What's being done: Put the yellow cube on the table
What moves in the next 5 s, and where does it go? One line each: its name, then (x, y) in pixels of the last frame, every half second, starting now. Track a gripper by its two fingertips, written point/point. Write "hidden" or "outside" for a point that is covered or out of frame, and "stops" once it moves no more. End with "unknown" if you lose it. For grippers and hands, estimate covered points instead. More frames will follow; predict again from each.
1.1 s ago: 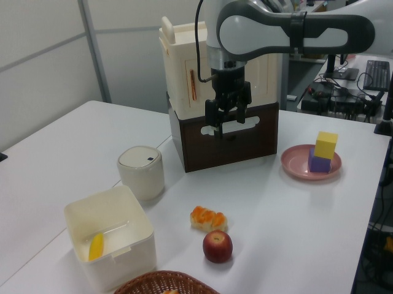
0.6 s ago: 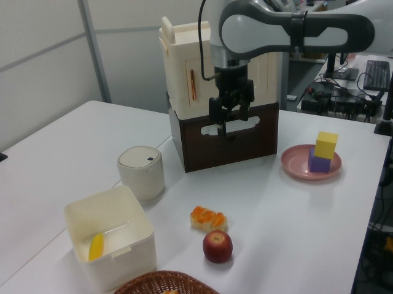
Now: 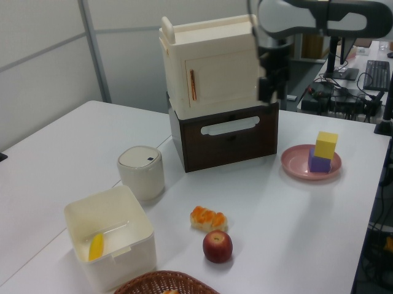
yellow cube: (326, 145) (326, 145) (326, 145) (326, 145) (326, 145) (314, 143) (280, 151) (251, 180) (247, 192) stops
gripper: (280, 99)/(267, 113) (316, 104)/(309, 116) (328, 117)/(325, 130) (334, 123)/(332, 137) (332, 135)/(330, 148) (327, 135)/(326, 143) (283, 142)/(279, 151) (258, 155)/(248, 172) (236, 154)/(222, 172) (228, 148)/(212, 167) (239, 132)/(220, 149)

